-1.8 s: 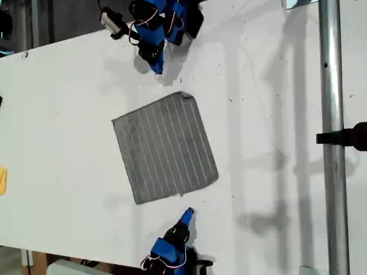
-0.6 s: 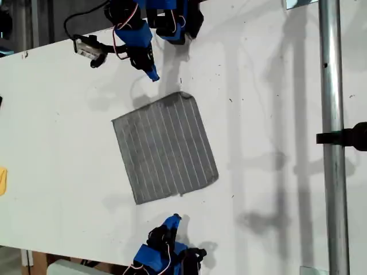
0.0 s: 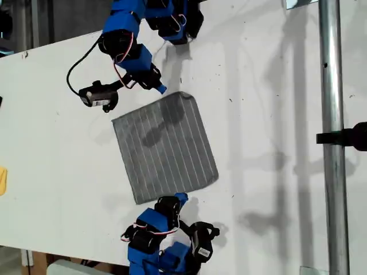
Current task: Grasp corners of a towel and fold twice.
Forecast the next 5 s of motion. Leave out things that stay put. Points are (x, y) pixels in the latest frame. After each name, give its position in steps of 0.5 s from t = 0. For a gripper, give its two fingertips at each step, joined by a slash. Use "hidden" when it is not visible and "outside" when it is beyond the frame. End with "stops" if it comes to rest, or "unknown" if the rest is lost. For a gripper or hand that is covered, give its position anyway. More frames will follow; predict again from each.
robot's left gripper: (185, 194)/(185, 194) (186, 194)/(186, 194) (187, 193)/(187, 193) (187, 192)/(187, 192) (187, 189)/(187, 189) (182, 176)/(188, 166) (199, 170)/(203, 162) (206, 175)/(207, 172) (200, 179)/(200, 178) (197, 181)/(198, 179) (196, 180)/(201, 169)
robot's right gripper: (161, 91)/(161, 90) (171, 97)/(158, 88) (180, 99)/(168, 91) (177, 97)/(173, 95) (177, 99)/(177, 99) (178, 102)/(177, 102) stops

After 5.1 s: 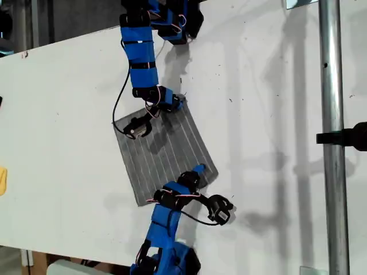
gray striped towel: (163, 151) (163, 151) (166, 150) (171, 150) (158, 149) (151, 149) (153, 150) (155, 157) stops
robot's left gripper: (200, 180)/(204, 169) (210, 177)/(210, 176) (204, 183)/(204, 183) (208, 190)/(208, 190) (158, 190)/(158, 189) (147, 193)/(147, 193) (160, 193)/(161, 191) (155, 206)/(158, 193) (169, 224)/(169, 216) (185, 220)/(185, 220) (192, 212)/(192, 212)
robot's right gripper: (178, 104)/(178, 103) (180, 104)/(179, 104) (184, 103)/(183, 102) (189, 104)/(189, 104) (142, 112)/(142, 111) (132, 113)/(132, 113) (151, 106)/(151, 106) (144, 89)/(138, 72) (143, 73)/(145, 54) (148, 70)/(153, 50) (143, 88)/(147, 68)

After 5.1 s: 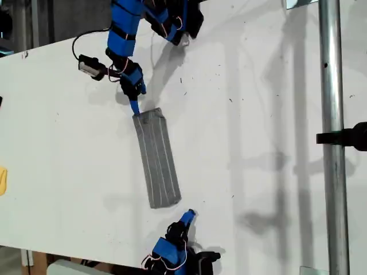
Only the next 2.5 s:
gray striped towel: (157, 159) (158, 163) (166, 130) (174, 105) stops
robot's right gripper: (141, 95)/(146, 77) (150, 123)/(153, 110) (155, 102)/(155, 101) (157, 84)/(157, 83) (139, 111)/(141, 97) (149, 77)/(149, 77)

